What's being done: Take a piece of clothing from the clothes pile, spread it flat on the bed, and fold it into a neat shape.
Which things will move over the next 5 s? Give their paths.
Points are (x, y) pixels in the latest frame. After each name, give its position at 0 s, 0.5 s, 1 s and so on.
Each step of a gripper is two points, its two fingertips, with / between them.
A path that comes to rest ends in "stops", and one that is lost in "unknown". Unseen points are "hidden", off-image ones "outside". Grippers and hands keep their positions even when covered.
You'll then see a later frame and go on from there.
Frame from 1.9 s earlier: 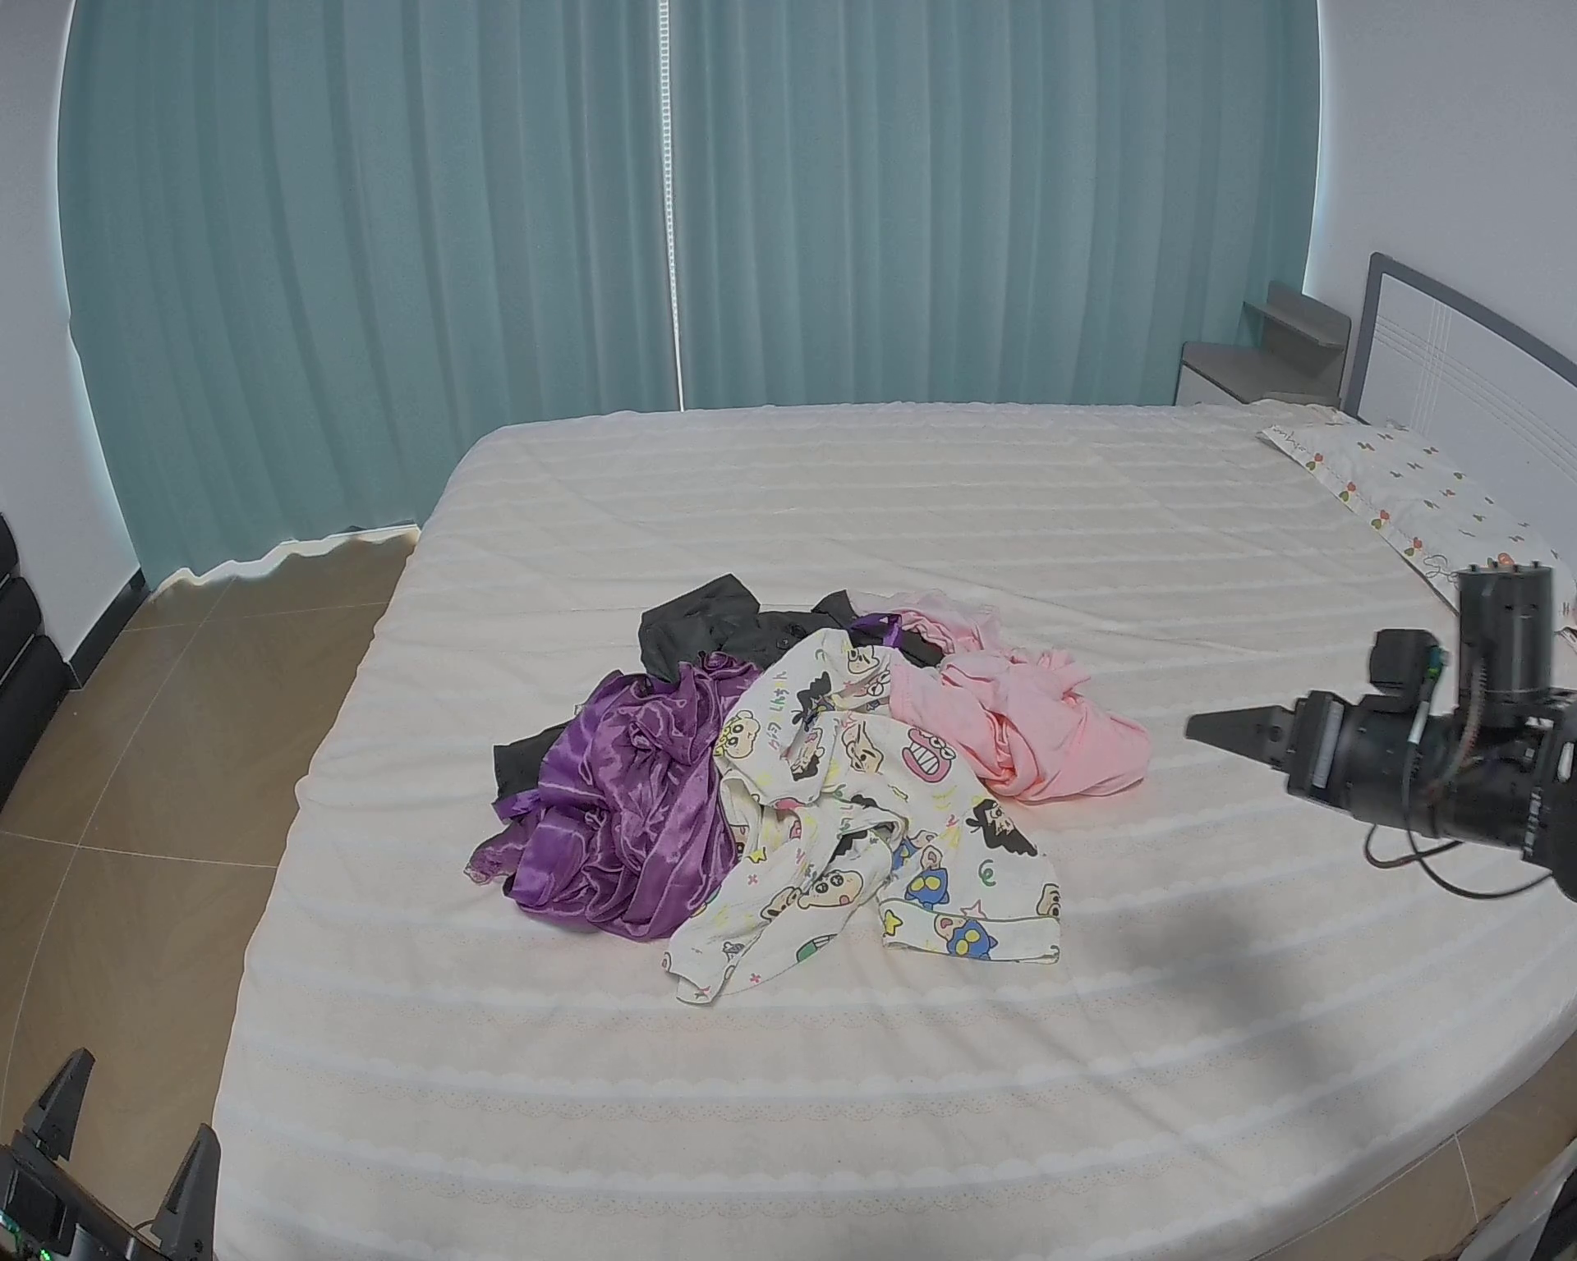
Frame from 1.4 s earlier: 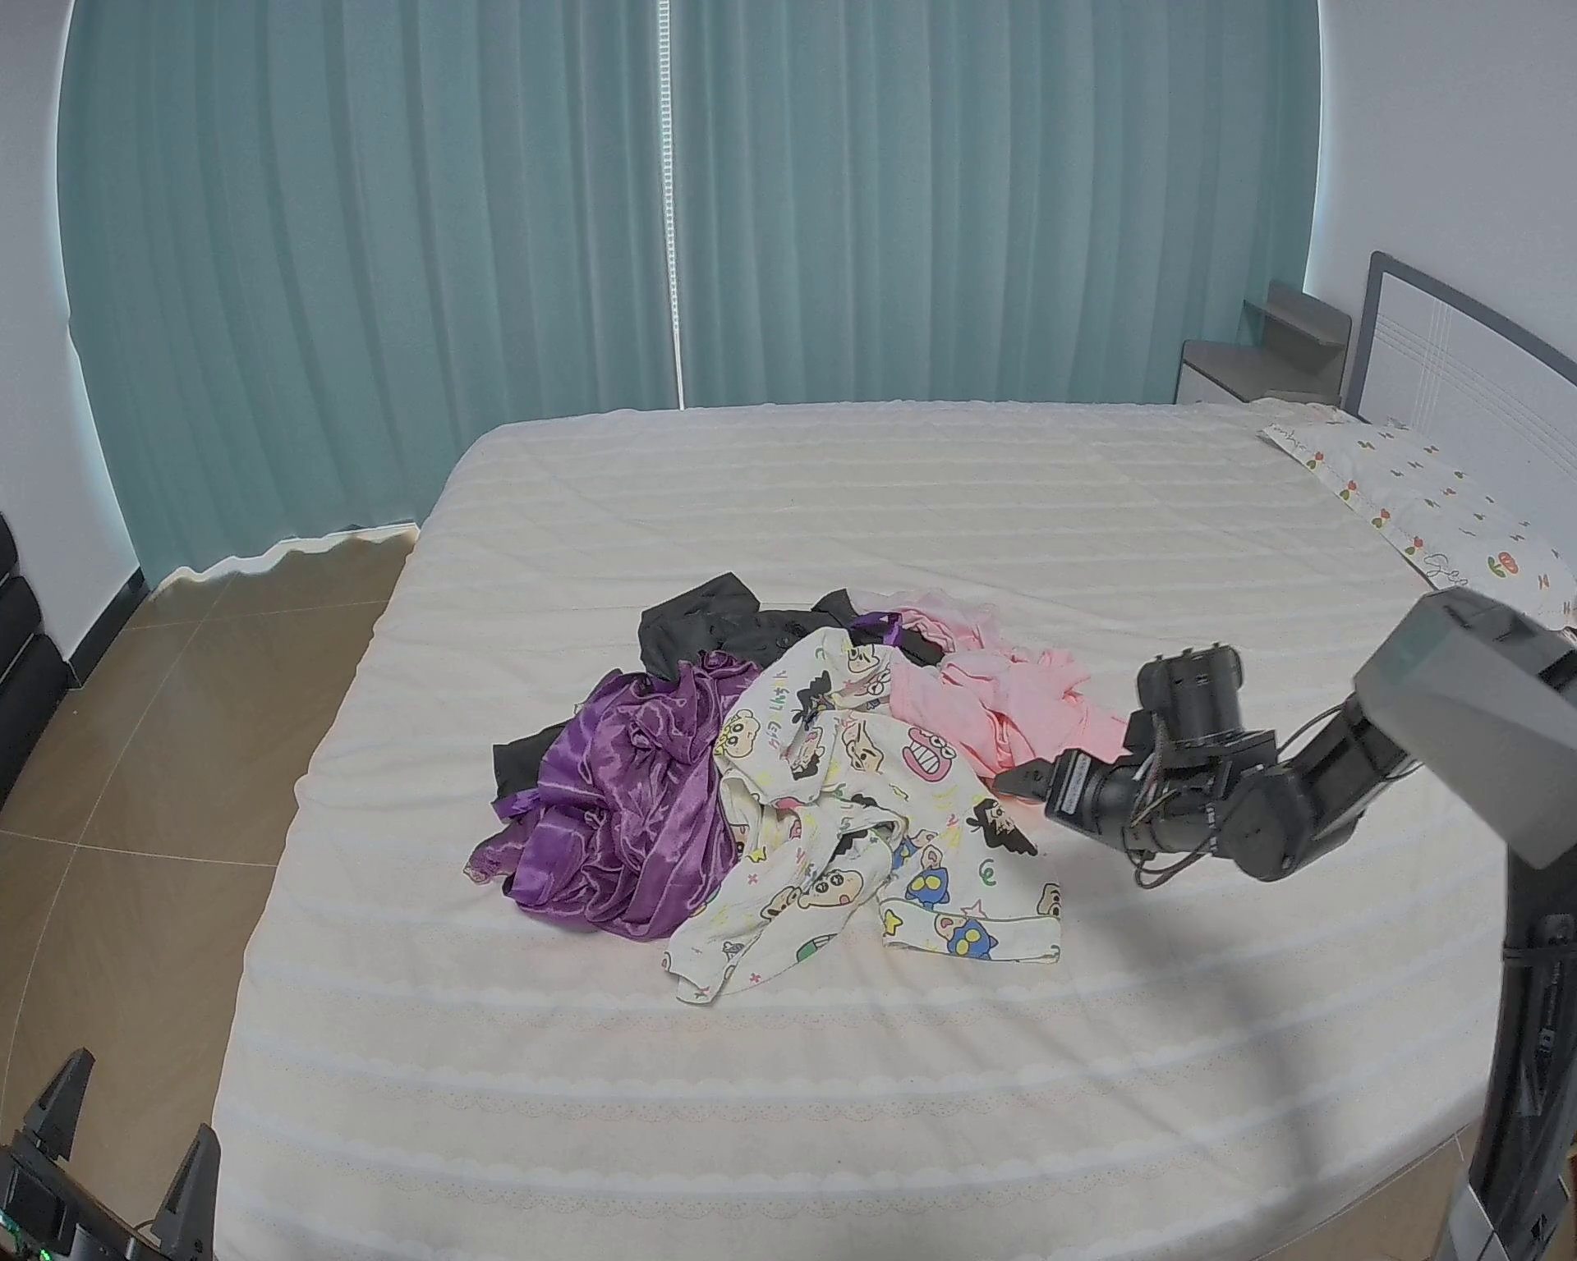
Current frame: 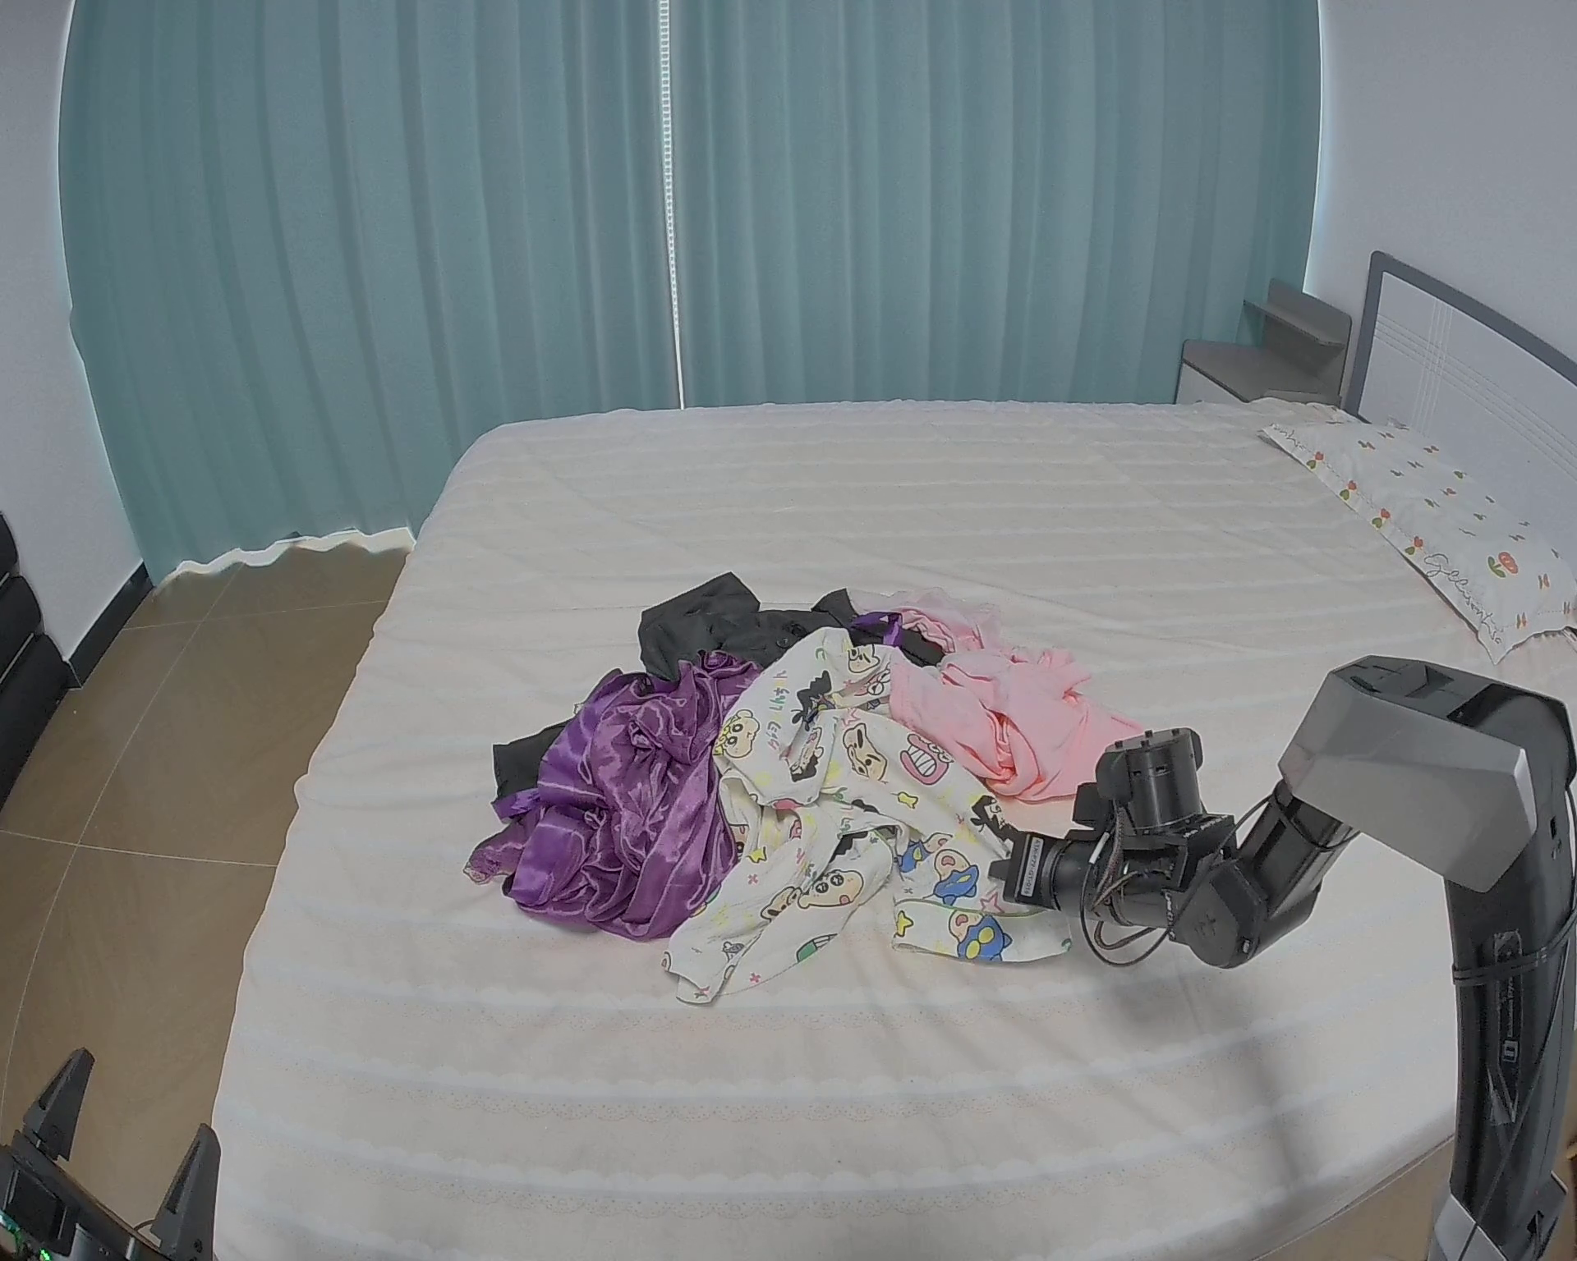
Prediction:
white cartoon-print pajama shirt: (860, 823) (881, 820) (903, 818) (943, 811) (952, 773) (936, 714) (922, 685) (907, 655) (892, 626) (920, 690) (914, 700)
robot's left gripper: (91, 1055)/(206, 1127) (91, 1055)/(206, 1127) (85, 1050)/(206, 1127) (3, 962)/(97, 1047) (167, 827)/(271, 957) (496, 841)/(611, 948) (727, 914)/(860, 975) (787, 917)/(924, 955) (785, 928)/(904, 951) (769, 962)/(775, 963) (608, 811)/(614, 811)
robot's right gripper: (997, 873)/(1000, 874) (1029, 866)/(1032, 866) (1086, 795)/(1088, 795) (1119, 616)/(1119, 616) (1066, 520)/(1066, 522) (976, 395)/(978, 398) (899, 268)/(902, 273) (869, 268)/(872, 272) (861, 266)/(864, 270) (919, 314)/(922, 318) (1137, 443)/(1140, 447)

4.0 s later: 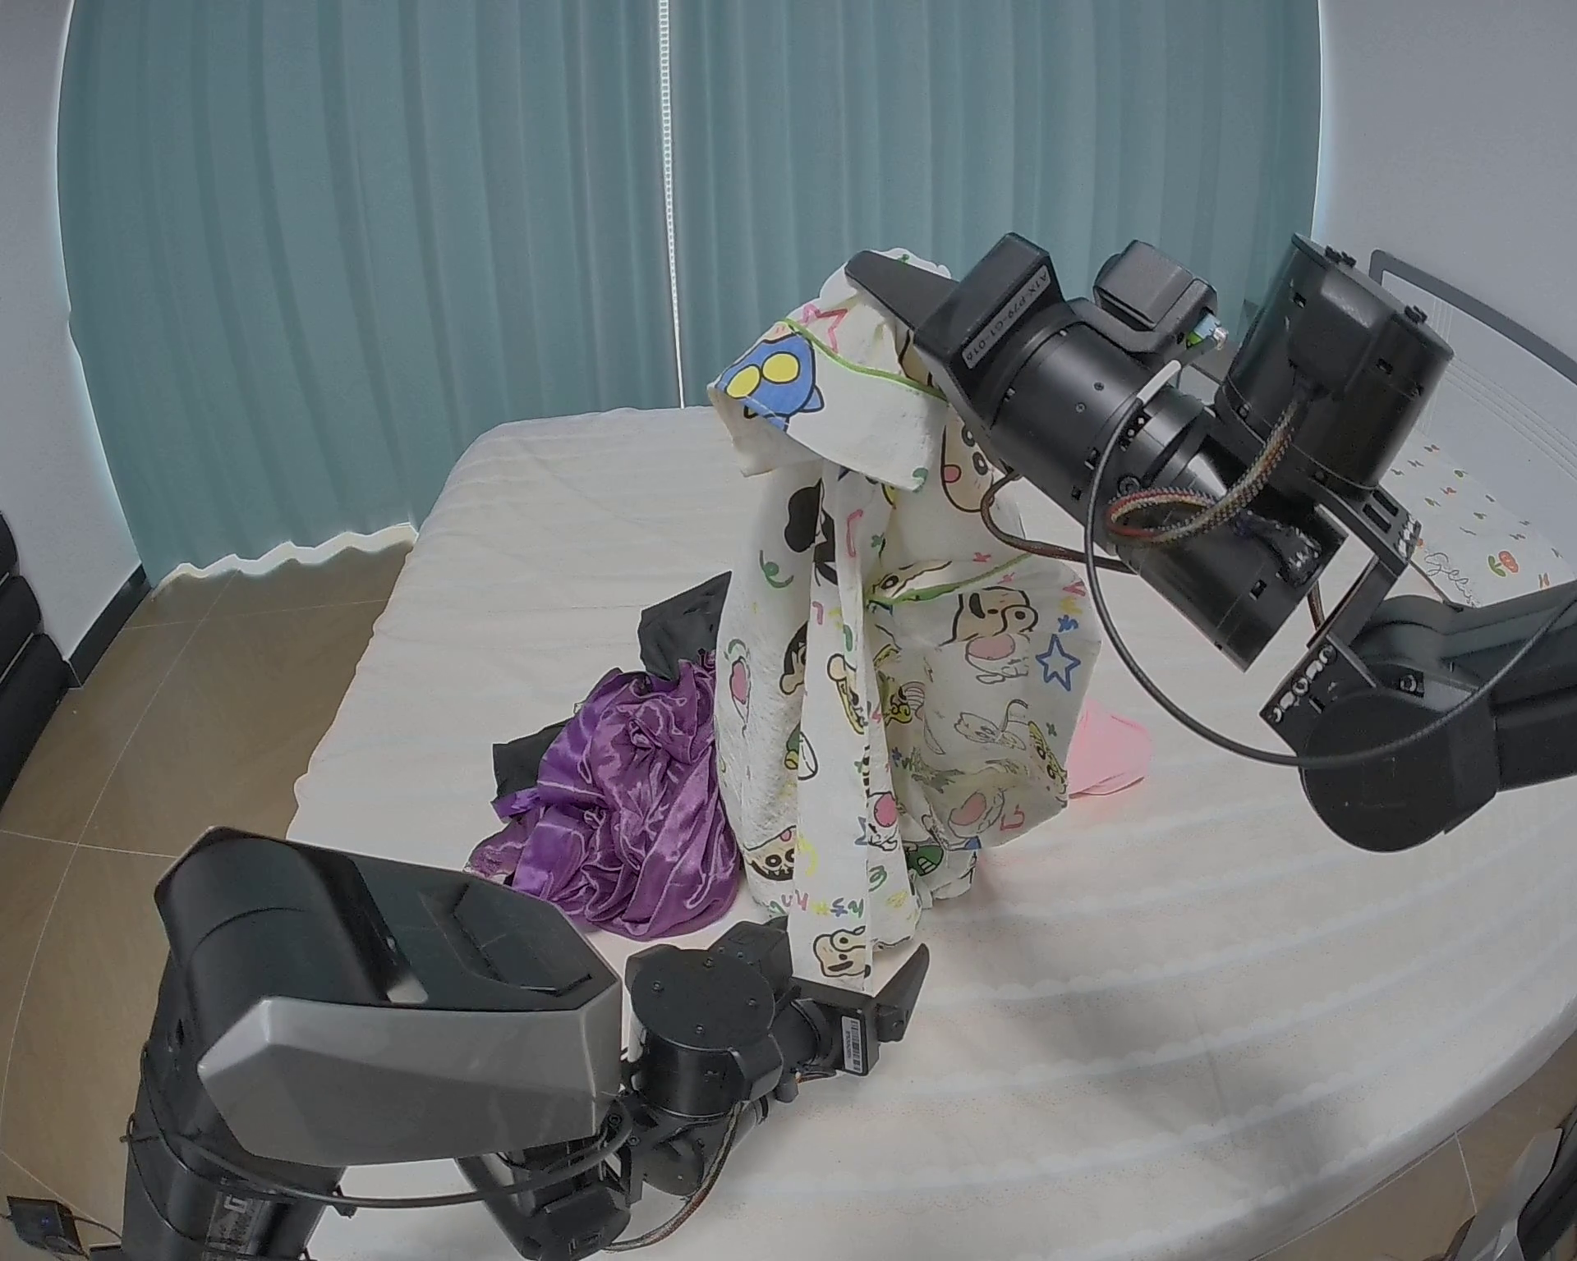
white cartoon-print pajama shirt: (892, 626) (920, 690) (914, 700) (857, 628) (894, 701) (931, 773) (944, 786) (946, 780) (937, 780) (917, 783) (912, 808)
robot's left gripper: (785, 928)/(904, 951) (769, 962)/(775, 963) (608, 811)/(614, 811) (456, 443)/(462, 441) (430, 467)/(436, 464) (555, 649)/(561, 646) (577, 686)/(583, 683) (563, 691)/(569, 688) (577, 689)/(583, 686) (584, 696)/(590, 693) (593, 709)/(599, 706)
robot's right gripper: (861, 266)/(864, 270) (919, 314)/(922, 318) (1137, 443)/(1140, 447) (1242, 331)/(1244, 335) (1243, 388)/(1245, 392) (1193, 513)/(1194, 517) (1186, 561)/(1187, 565) (1200, 541)/(1201, 545) (1211, 542)/(1211, 545) stops

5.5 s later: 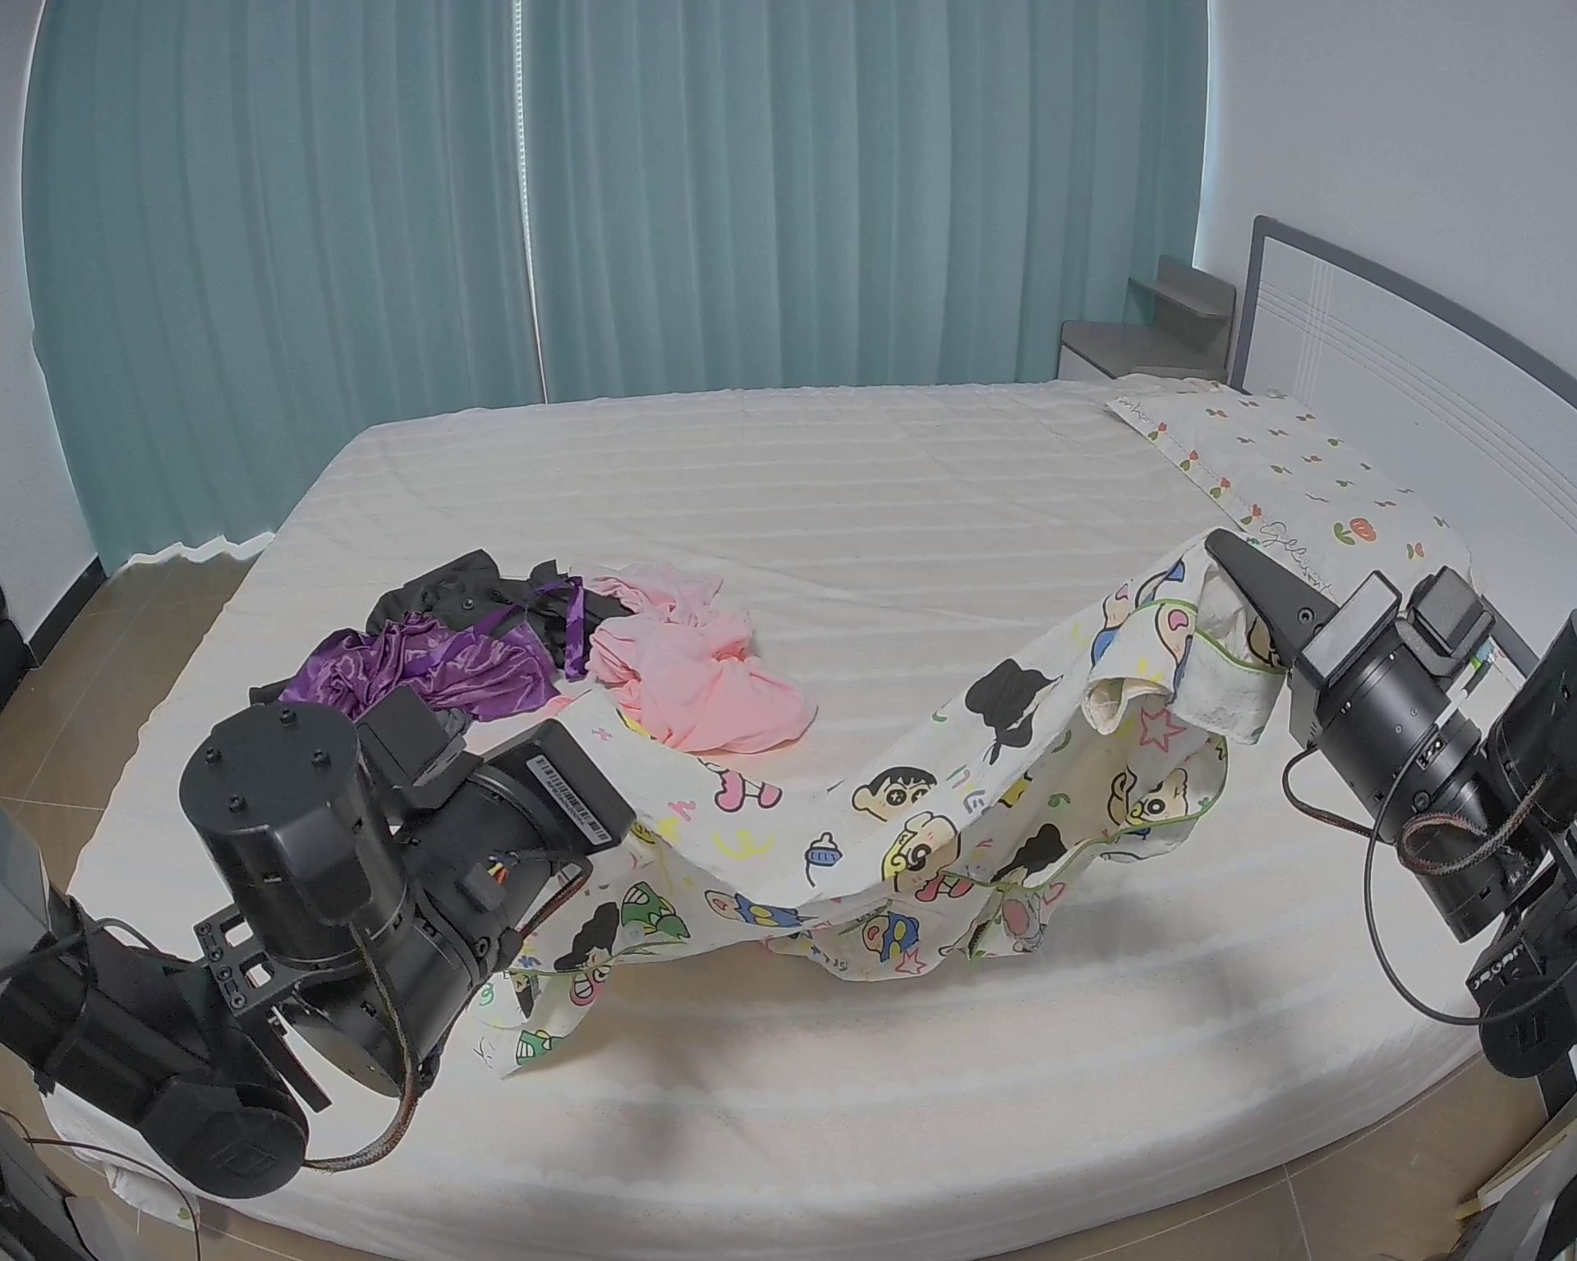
white cartoon-print pajama shirt: (912, 815) (907, 825) (908, 807) (910, 789) (912, 771) (887, 784) (869, 835) (878, 870) (881, 900) (885, 930) (877, 955)
robot's left gripper: (592, 708)/(598, 705) (592, 708)/(598, 705) (591, 702)/(596, 699) (585, 697)/(591, 694) (497, 628)/(502, 625) (314, 578)/(319, 575) (217, 593)/(221, 591) (266, 706)/(271, 704) (372, 756)/(378, 755) (448, 714)/(454, 712) (545, 754)/(551, 753)
robot's right gripper: (1222, 538)/(1223, 542) (1233, 529)/(1234, 533) (1246, 520)/(1246, 524) (1255, 515)/(1255, 519) (1297, 484)/(1298, 488) (1436, 479)/(1434, 481) (1490, 501)/(1487, 502) (1433, 542)/(1432, 544) (1360, 557)/(1360, 558) (1311, 541)/(1312, 543) (1214, 585)/(1216, 586)

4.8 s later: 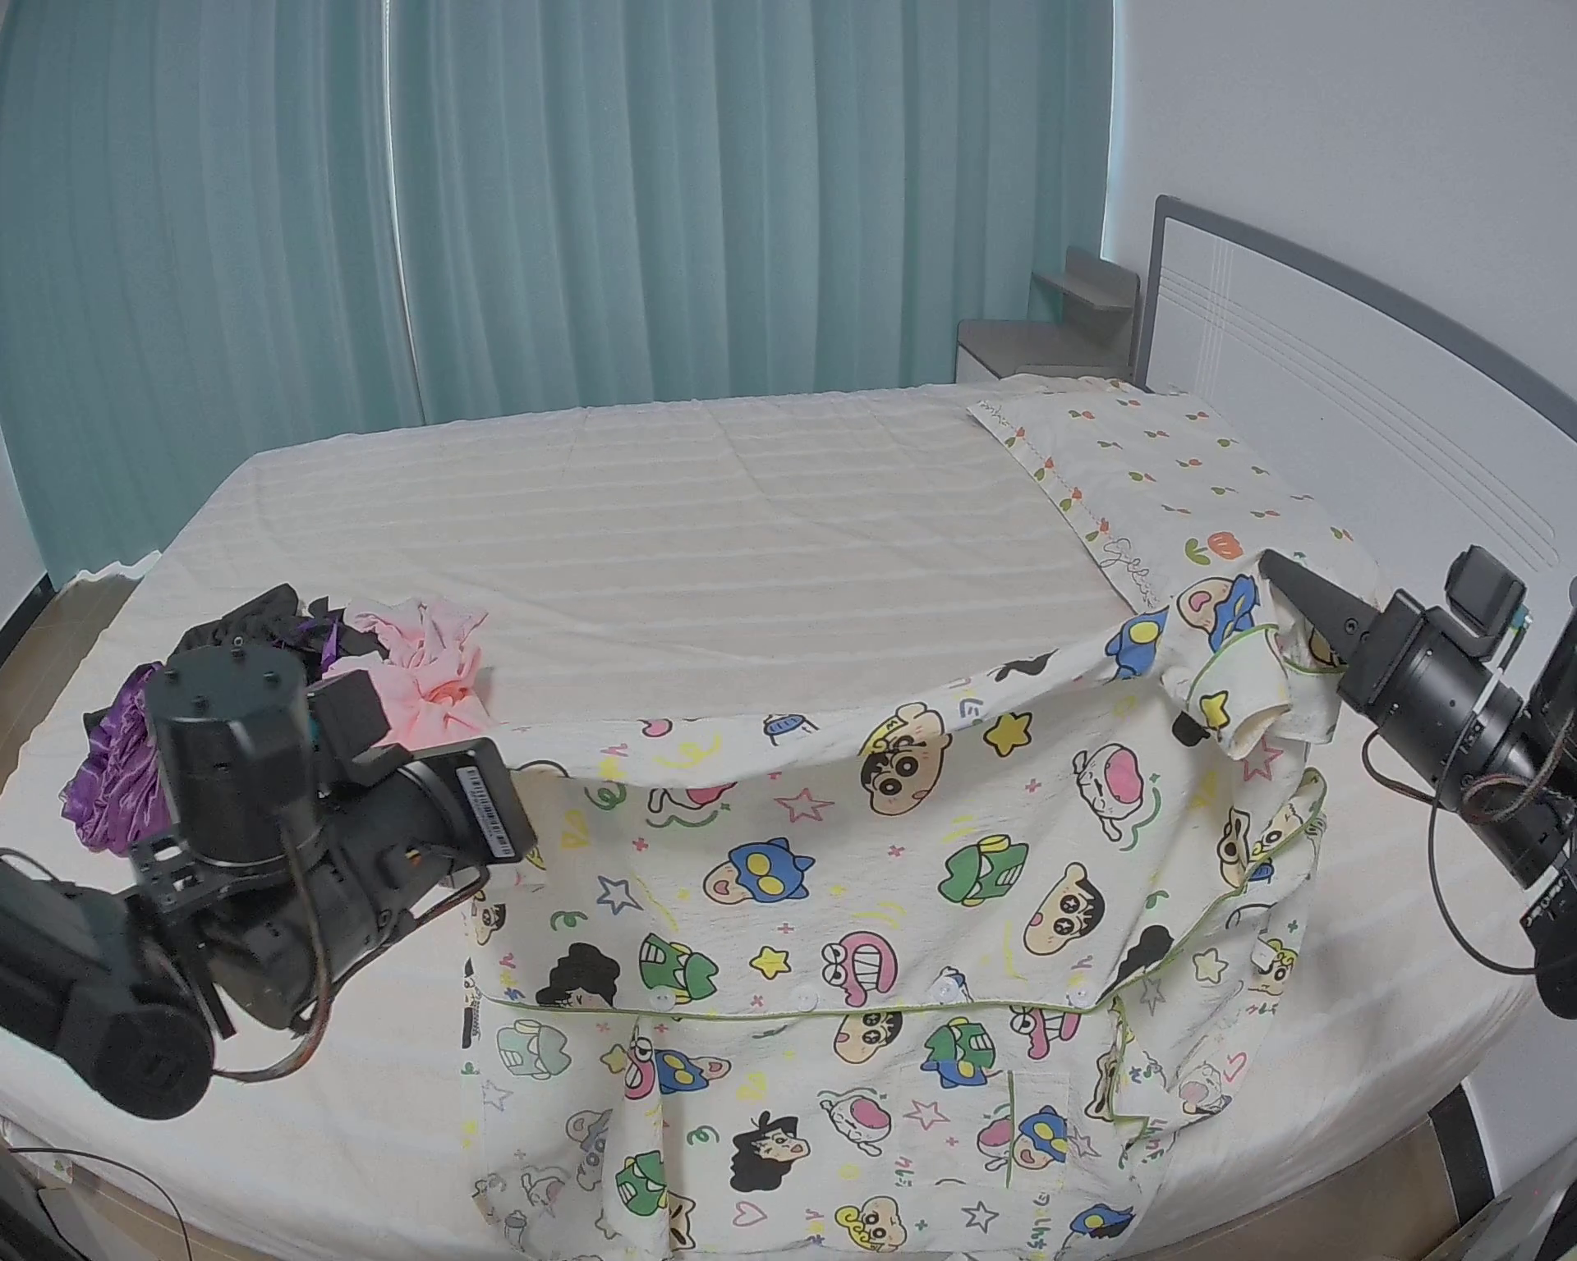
white cartoon-print pajama shirt: (887, 948) (862, 965) (857, 983) (875, 946) stops
robot's left gripper: (512, 742)/(518, 741) (593, 736)/(598, 734) (601, 779)/(621, 774) (517, 741)/(610, 704) (466, 754)/(554, 718) (469, 815)/(558, 775) (494, 846)/(589, 802) (535, 911)/(635, 865) (592, 1021)/(699, 968) (626, 1143)/(742, 1094) (643, 1112)/(751, 1061)
robot's right gripper: (1261, 563)/(1263, 564) (1148, 619)/(1151, 620) (1094, 667)/(1118, 679) (1083, 637)/(1146, 688) (1115, 611)/(1165, 677) (1135, 616)/(1170, 697) (1180, 639)/(1218, 718) (1188, 698)/(1234, 777) (1206, 728)/(1247, 810) (1198, 777)/(1239, 856) (1192, 776)/(1233, 855)

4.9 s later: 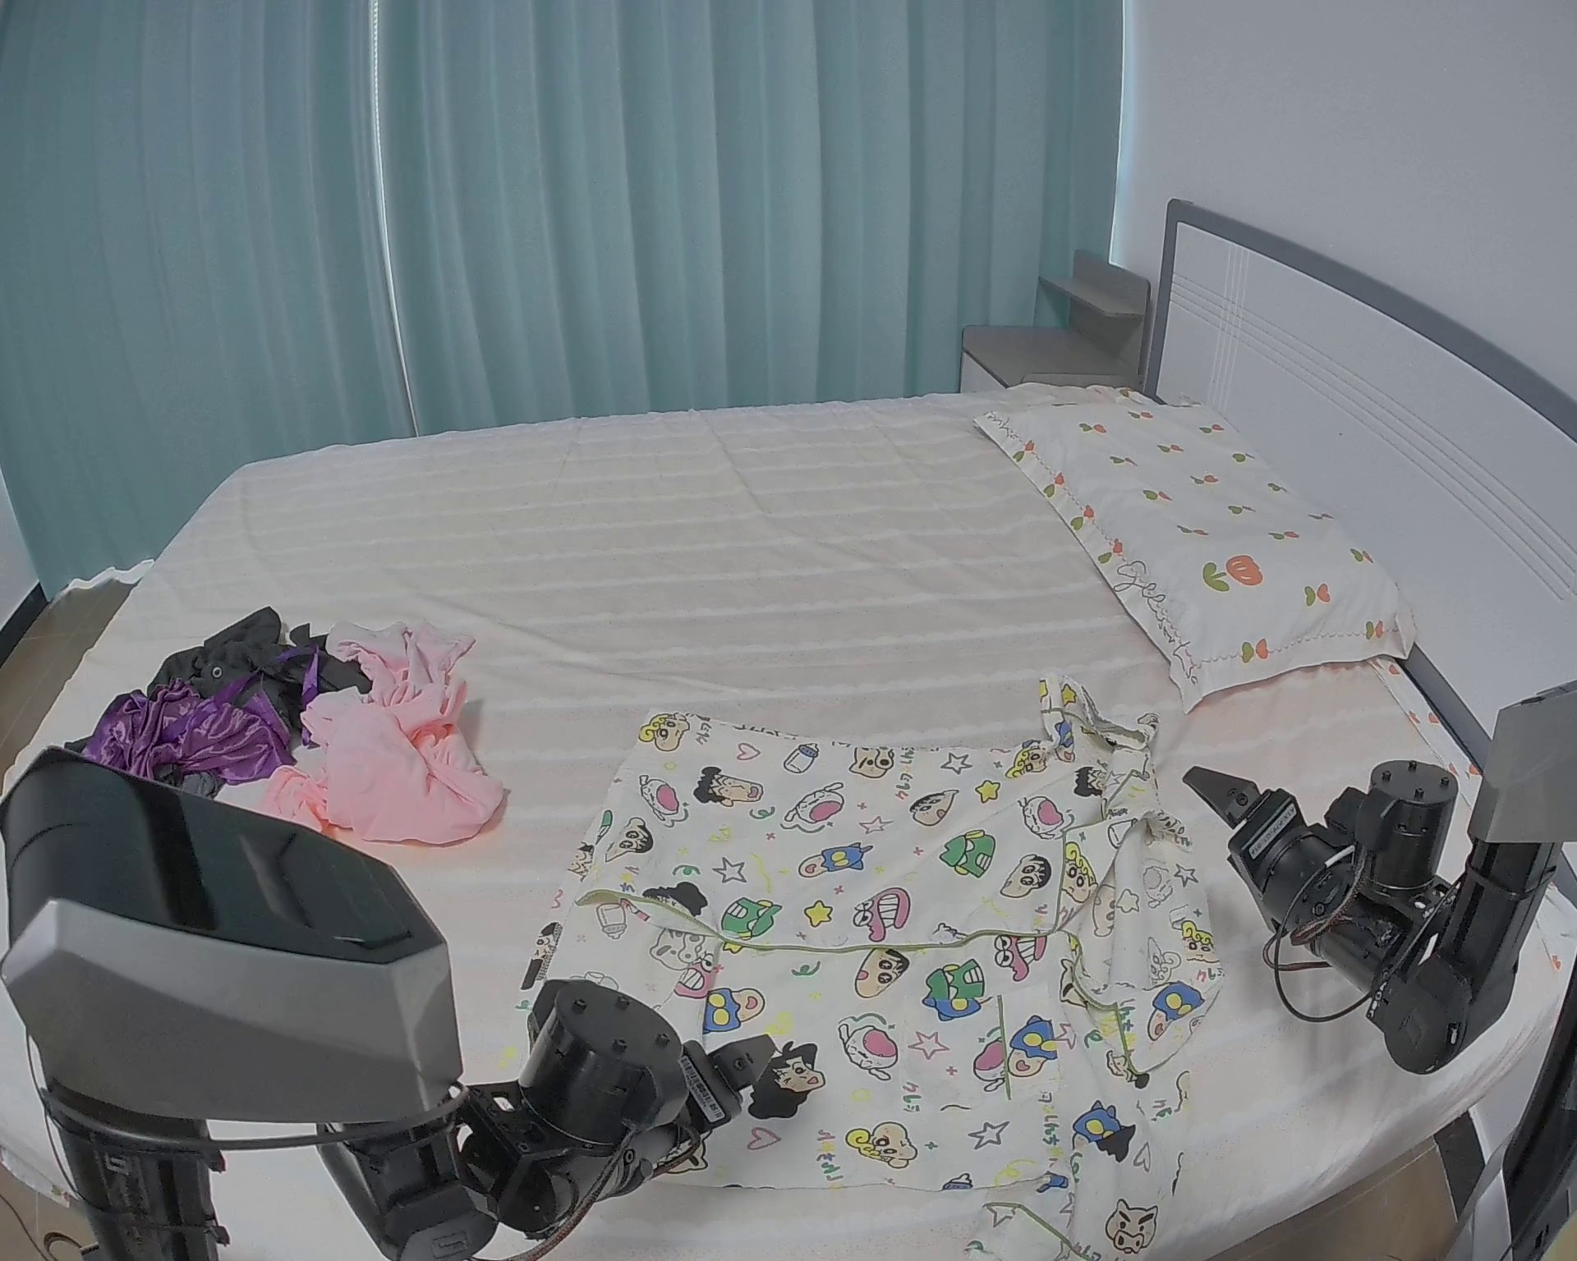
robot's left gripper: (650, 1102)/(757, 1049) (633, 1120)/(740, 1070) (646, 1073)/(667, 1063) (603, 981)/(608, 980) (549, 928)/(553, 927) (543, 929)/(548, 927) (472, 945)/(565, 906) (463, 992)/(524, 917) (474, 1018)/(533, 941) stops
robot's right gripper: (1192, 776)/(1234, 855) (1191, 776)/(1233, 855) (1184, 778)/(1227, 856) (1180, 778)/(1224, 857) (1179, 778)/(1223, 856) (1179, 781)/(1223, 858) (1190, 808)/(1238, 879) (1164, 885)/(1231, 932) (1174, 859)/(1234, 902) (1167, 885)/(1214, 914) (1197, 892)/(1200, 894)

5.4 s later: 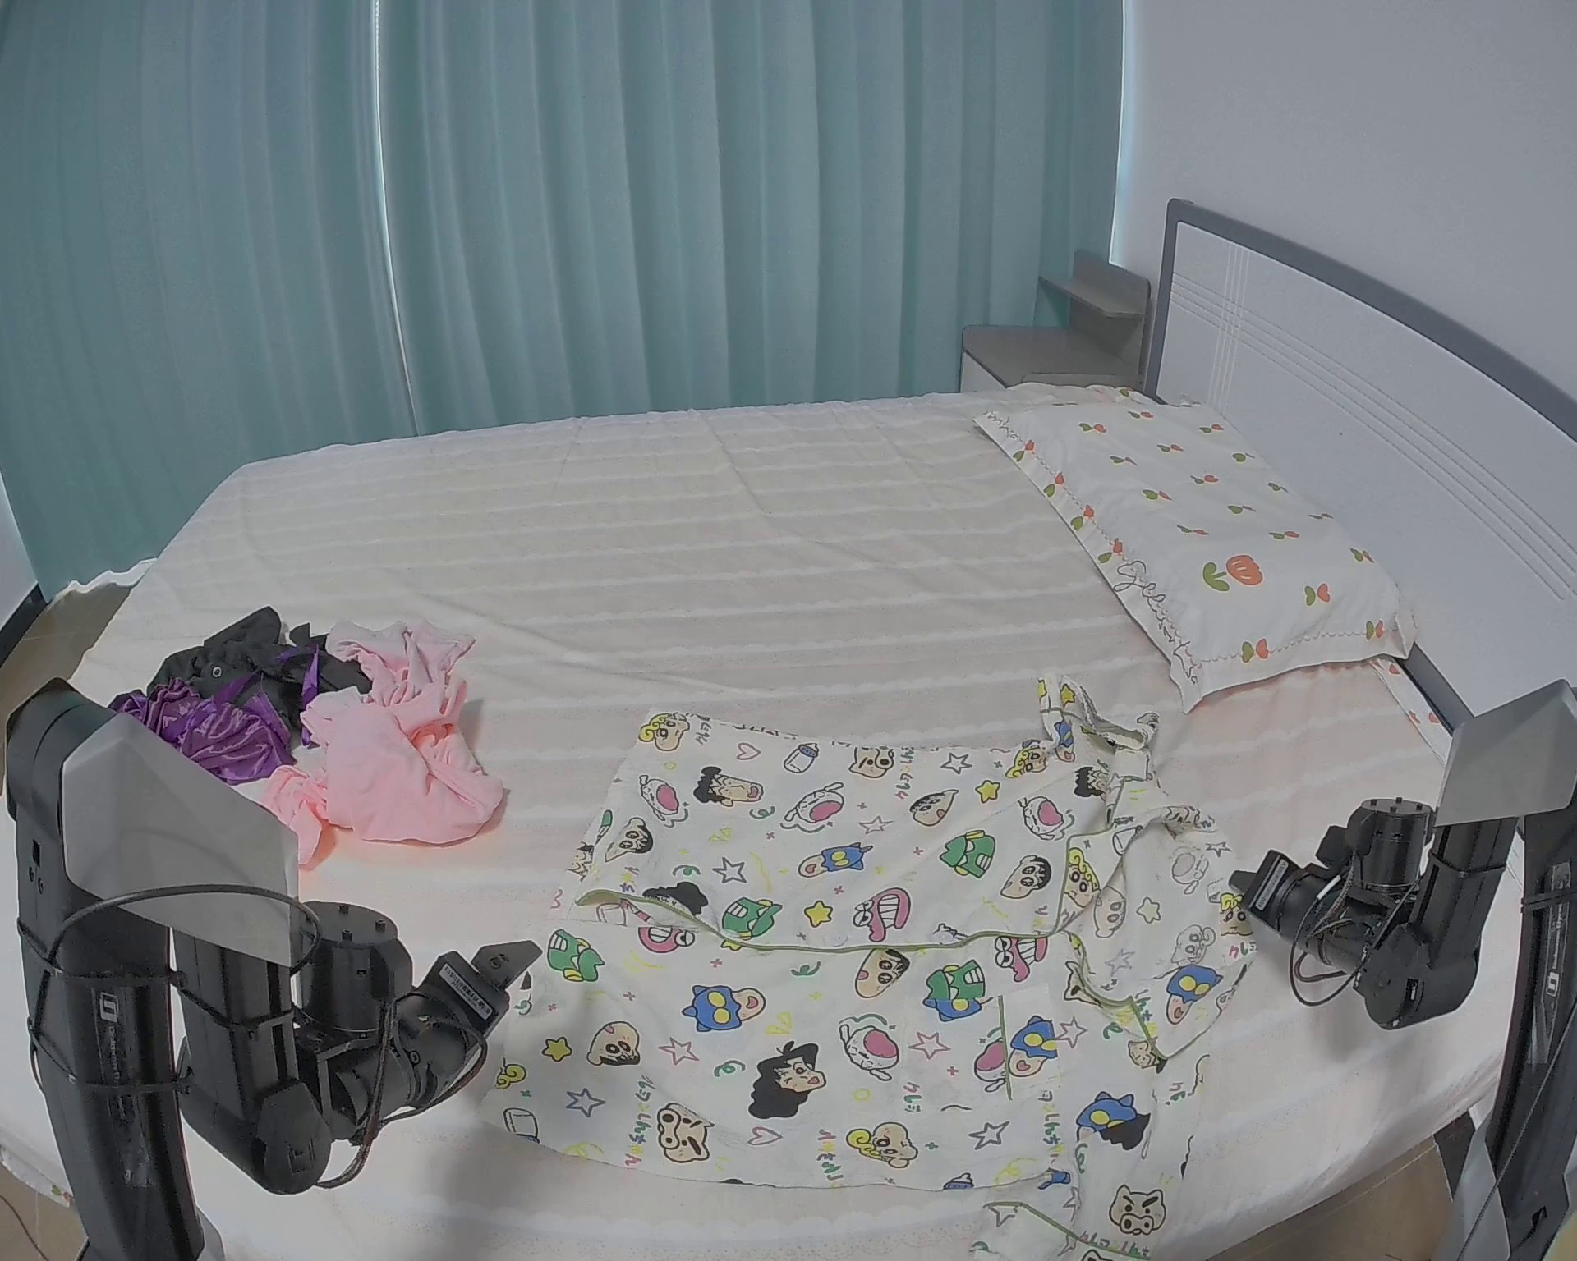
white cartoon-print pajama shirt: (877, 956) (892, 952) (894, 951) (894, 951) (892, 941) (898, 890) (901, 853) stops
robot's left gripper: (473, 1032)/(532, 954) (465, 1045)/(526, 968) (469, 1059)/(533, 984) (482, 1053)/(545, 977) (491, 1055)/(551, 976) (499, 1066)/(564, 990) (496, 1055)/(571, 989) (523, 1010)/(607, 956) (557, 980)/(576, 968) (541, 981)/(545, 979) (541, 984)/(544, 981)
robot's right gripper: (1239, 875)/(1241, 877) (1282, 845)/(1284, 847) (1295, 830)/(1297, 832) (1278, 845)/(1313, 875) (1231, 898)/(1288, 949) (1225, 902)/(1283, 951) (1185, 935)/(1249, 981) (1167, 947)/(1232, 992) (1140, 984)/(1210, 1023) (1093, 1066)/(1181, 1085) (1089, 1100)/(1147, 1107)

